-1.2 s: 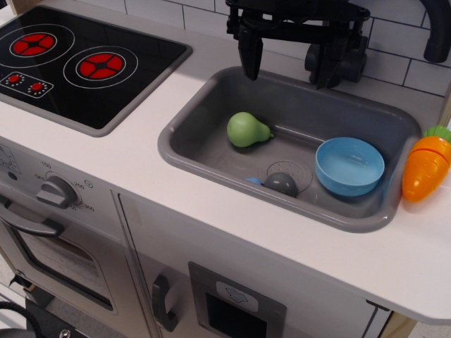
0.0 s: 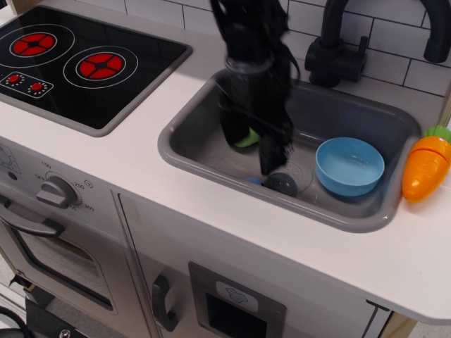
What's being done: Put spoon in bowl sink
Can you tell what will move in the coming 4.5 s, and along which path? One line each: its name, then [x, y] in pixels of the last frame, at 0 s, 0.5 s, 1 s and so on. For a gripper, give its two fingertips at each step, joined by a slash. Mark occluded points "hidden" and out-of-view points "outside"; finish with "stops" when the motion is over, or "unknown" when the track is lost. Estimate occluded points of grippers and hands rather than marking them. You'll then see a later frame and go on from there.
grey spoon with blue handle: [268, 187] [265, 185] [262, 182] [262, 173] [265, 160] [316, 136] [336, 153] [346, 162] [348, 166] [349, 167]
orange toy carrot: [428, 165] [428, 165] [428, 165] [428, 165] [428, 165] [429, 166] [437, 170] [438, 171] [433, 168] [427, 165]
black robot gripper: [233, 144]/[267, 174] [241, 158]/[272, 182] [249, 172]/[277, 191] [257, 170]/[285, 187] [264, 157]/[295, 175] [312, 132]/[347, 147] [328, 149]/[365, 166] [329, 158]/[375, 176] [326, 143]/[382, 157] [330, 108]/[390, 116]

